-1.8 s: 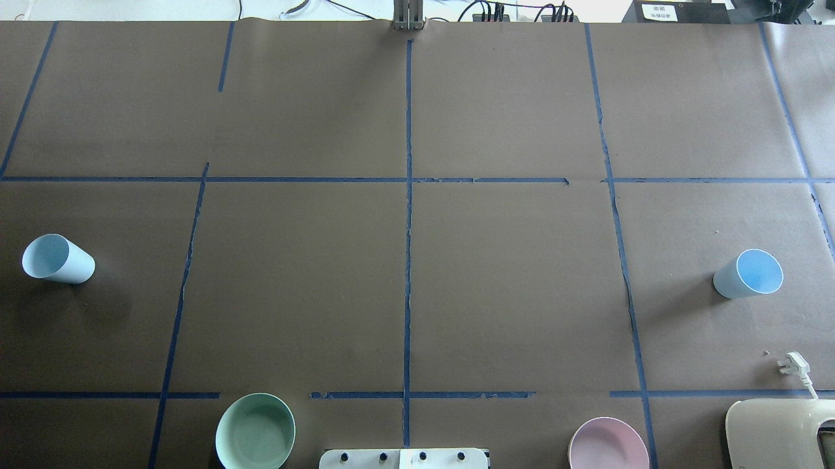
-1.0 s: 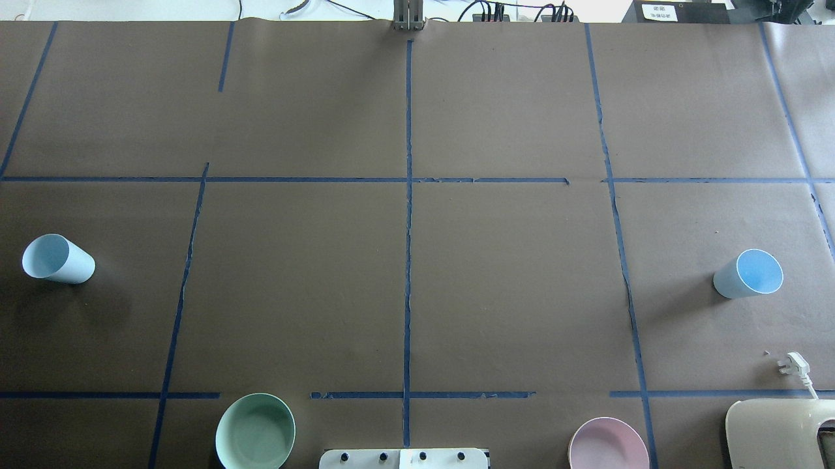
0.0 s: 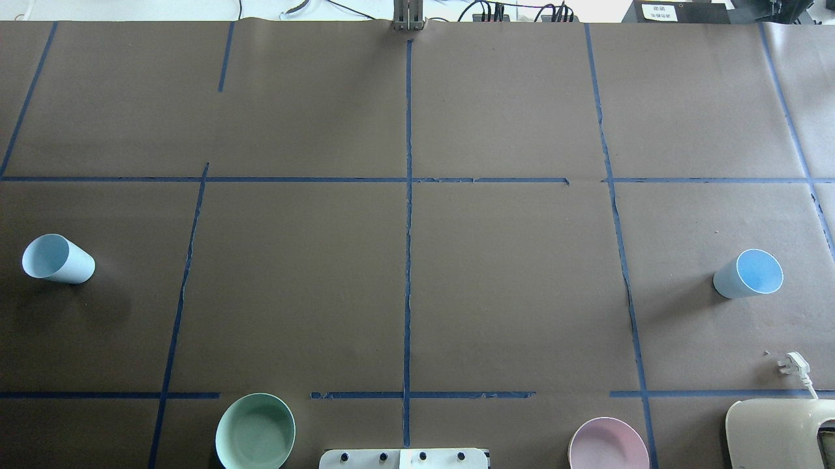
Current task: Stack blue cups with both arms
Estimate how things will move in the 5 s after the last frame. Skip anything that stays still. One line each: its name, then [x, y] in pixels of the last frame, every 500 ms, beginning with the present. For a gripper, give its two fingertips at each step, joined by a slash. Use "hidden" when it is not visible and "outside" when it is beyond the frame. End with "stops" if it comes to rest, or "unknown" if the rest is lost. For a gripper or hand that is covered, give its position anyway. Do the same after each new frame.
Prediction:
pale blue cup: [59, 259] [59, 259] [59, 259] [59, 259] [59, 259] [83, 255] [193, 237] [304, 218] [383, 209] [405, 213] [408, 214]
robot's left gripper: outside outside outside/[11, 241] outside/[30, 252] outside/[46, 253] [22, 262]/[65, 266] [84, 245]/[88, 246] [264, 212]/[266, 211] [379, 216]/[380, 216] [388, 221]/[390, 221] [385, 222]/[399, 219]

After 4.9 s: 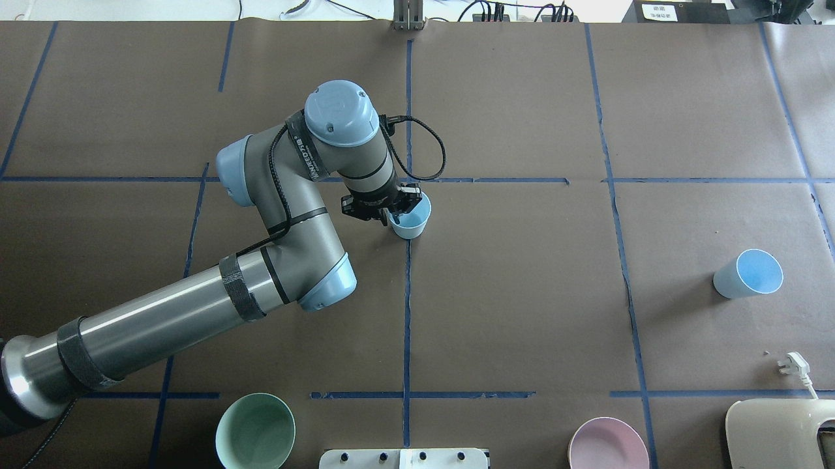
blue cup: [749, 274] [749, 274] [749, 274] [749, 274] [749, 274] [749, 274] [734, 264] [656, 239] [528, 205] [430, 182] [410, 183]
robot's left gripper: [388, 222]/[397, 220] [365, 205]/[407, 197] [350, 201]/[397, 191] [347, 202]/[395, 192] [347, 203]/[395, 192] [348, 200]/[396, 190] [317, 160]/[367, 146] [271, 135]/[321, 116] [261, 139]/[311, 120] stops
robot's right gripper: outside outside [806, 255]/outside [773, 267]/[814, 266] [760, 278]/[801, 276] [751, 282]/[785, 279] [746, 270]/[748, 270] [670, 228]/[671, 228] [507, 194]/[509, 194] [450, 186]/[452, 186] [429, 186]/[431, 186]

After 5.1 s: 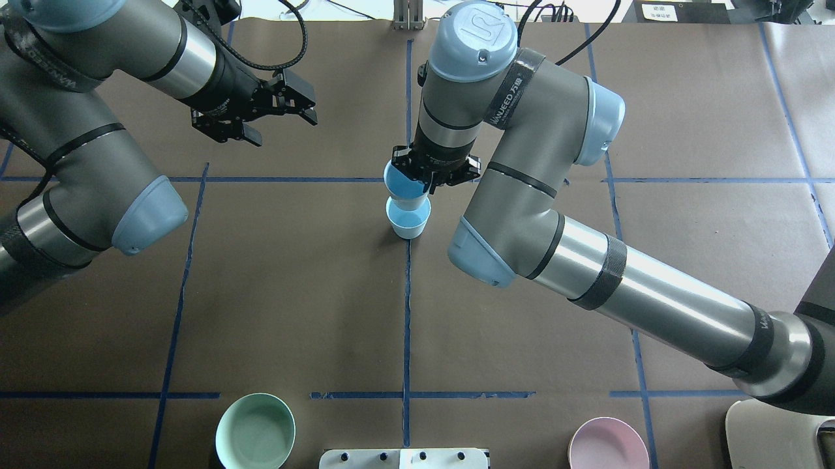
blue cup: [407, 184] [404, 191] [406, 191] [408, 208] stops
robot's left gripper: [263, 140]/[313, 121] [264, 141]/[314, 121] [264, 140]/[315, 121] [265, 140]/[315, 121] [229, 152]/[279, 139] [111, 151]/[160, 154] outside/[7, 143] outside outside outside outside
robot's right gripper: [428, 188]/[430, 188] [424, 195]/[425, 196] [426, 195]/[427, 195] [418, 198]/[436, 200] [470, 166]/[523, 172] [632, 140]/[683, 137] [785, 145]/[833, 133] outside outside outside outside

